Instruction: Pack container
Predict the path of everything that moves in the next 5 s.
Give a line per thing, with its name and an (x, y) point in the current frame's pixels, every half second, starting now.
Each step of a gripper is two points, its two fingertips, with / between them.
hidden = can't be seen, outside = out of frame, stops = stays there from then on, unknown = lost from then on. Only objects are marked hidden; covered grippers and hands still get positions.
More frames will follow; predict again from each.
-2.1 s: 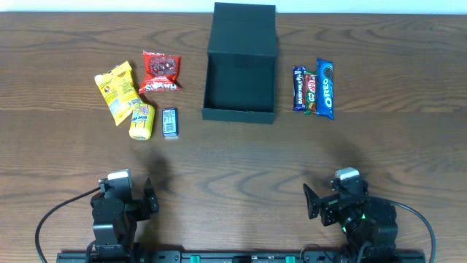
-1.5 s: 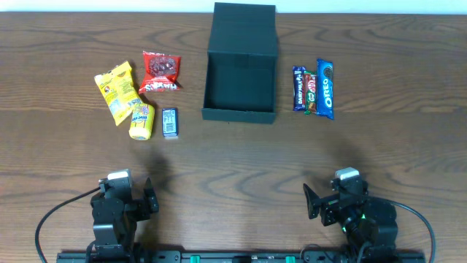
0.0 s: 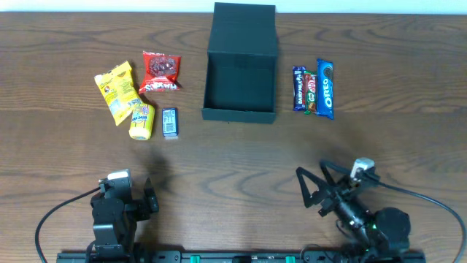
dark box with open lid: (240, 64) (240, 64) (240, 64) (241, 67) (242, 70) (242, 78) (240, 94) stops
robot's right gripper: (298, 170)/(319, 162) (272, 131)/(293, 118) (221, 126)/(247, 114) (227, 113)/(254, 108) (240, 109)/(240, 109) (249, 128)/(249, 128) (235, 144)/(235, 144) (248, 140)/(248, 140) (281, 123)/(293, 123) (273, 133)/(283, 134) (278, 139)/(278, 139)

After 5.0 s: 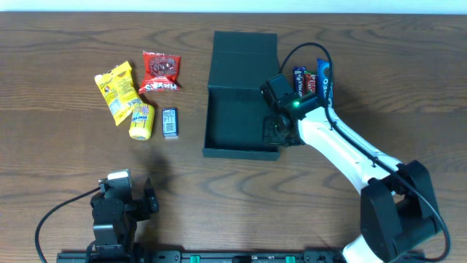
robot's right gripper: (278, 139)/(278, 139) (279, 138)/(279, 138) (264, 136)/(300, 135) (294, 70)/(336, 70) (321, 81)/(351, 86) (317, 88)/(339, 91) (317, 91)/(336, 94) (319, 91)/(335, 93) (325, 91)/(340, 94) stops

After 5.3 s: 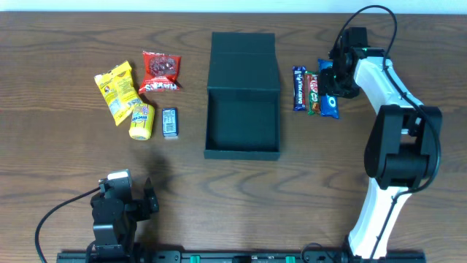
blue Oreo pack: (328, 89) (329, 90) (315, 81) (278, 60) (258, 89) (245, 112) (237, 118) (237, 125) (238, 126) (238, 126) (238, 122)
robot's right gripper: (321, 91)/(337, 92) (324, 93)/(335, 94) (328, 88)/(340, 89) (275, 68)/(284, 59) (248, 108)/(251, 97) (250, 114)/(252, 105) (242, 117)/(242, 107) (241, 125)/(242, 91) (241, 126)/(241, 126) (230, 135)/(230, 135) (238, 133)/(238, 133)

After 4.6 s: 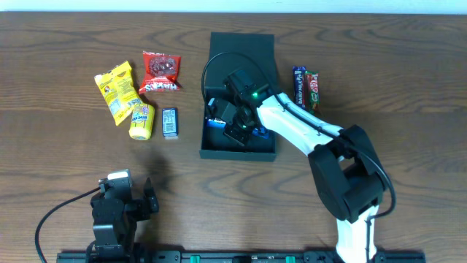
dark box with open lid: (239, 96) (240, 96) (247, 91) stops
blue Oreo pack: (238, 126) (238, 121) (246, 111) (247, 108) stops
robot's left gripper: (112, 187)/(148, 181) (112, 187)/(148, 181) (112, 187)/(148, 181) (112, 187)/(148, 181) (112, 187)/(148, 181) (112, 187)/(148, 181) (112, 187)/(148, 181) (112, 187)/(148, 181) (142, 180)/(168, 171) (141, 157)/(168, 151) (124, 78)/(161, 75)
robot's right gripper: (230, 136)/(230, 136) (239, 130)/(239, 130) (251, 121)/(251, 121) (248, 118)/(248, 118) (236, 113)/(236, 113) (235, 96)/(235, 96) (258, 89)/(294, 64) (258, 126)/(290, 98) (260, 130)/(293, 104) (286, 93)/(325, 75) (306, 59)/(347, 43)

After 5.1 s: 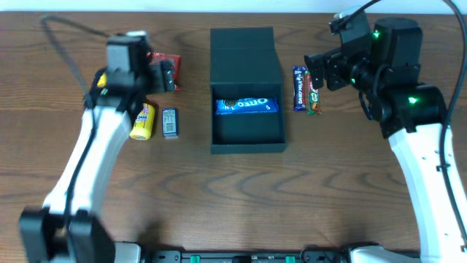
red snack bag: (160, 72) (160, 72) (160, 71) (159, 70) (158, 70) (157, 71) (157, 71) (158, 70) (157, 70) (167, 57) (179, 42)
robot's left gripper: (131, 70)/(167, 68) (139, 77)/(172, 79) (148, 76)/(165, 78) (155, 80)/(159, 80) (157, 66)/(157, 67) (161, 43)/(167, 44) (136, 55)/(166, 63) (148, 67)/(176, 77) (148, 69)/(167, 75) (151, 61)/(162, 64) (181, 52)/(190, 55)
robot's right gripper: (305, 58)/(345, 42) (312, 63)/(352, 48) (311, 65)/(351, 52) (311, 65)/(351, 52) (311, 65)/(351, 52) (317, 63)/(357, 52) (319, 63)/(360, 53) (319, 63)/(360, 54) (319, 61)/(360, 52) (324, 58)/(365, 50) (361, 51)/(405, 49)

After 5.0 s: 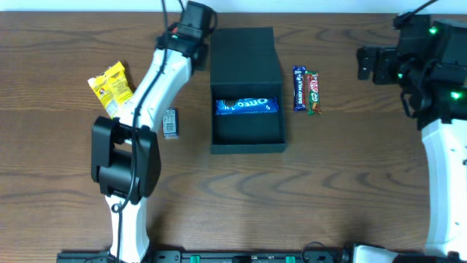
red snack bag: (179, 42) (227, 80) (235, 111) (234, 121) (233, 123) (233, 124) (226, 125) (222, 125) stops
robot's left gripper: (181, 52)/(190, 55) (231, 97)/(239, 97) (230, 117)/(239, 118) (221, 115)/(237, 117) (237, 111)/(237, 111) (234, 123)/(235, 123) (225, 121)/(226, 121) (227, 116)/(228, 116) (226, 122)/(226, 122) (222, 116)/(223, 116) (221, 127)/(222, 127)
robot's right gripper: (361, 51)/(405, 49) (391, 43)/(437, 46) (384, 54)/(427, 61) stops

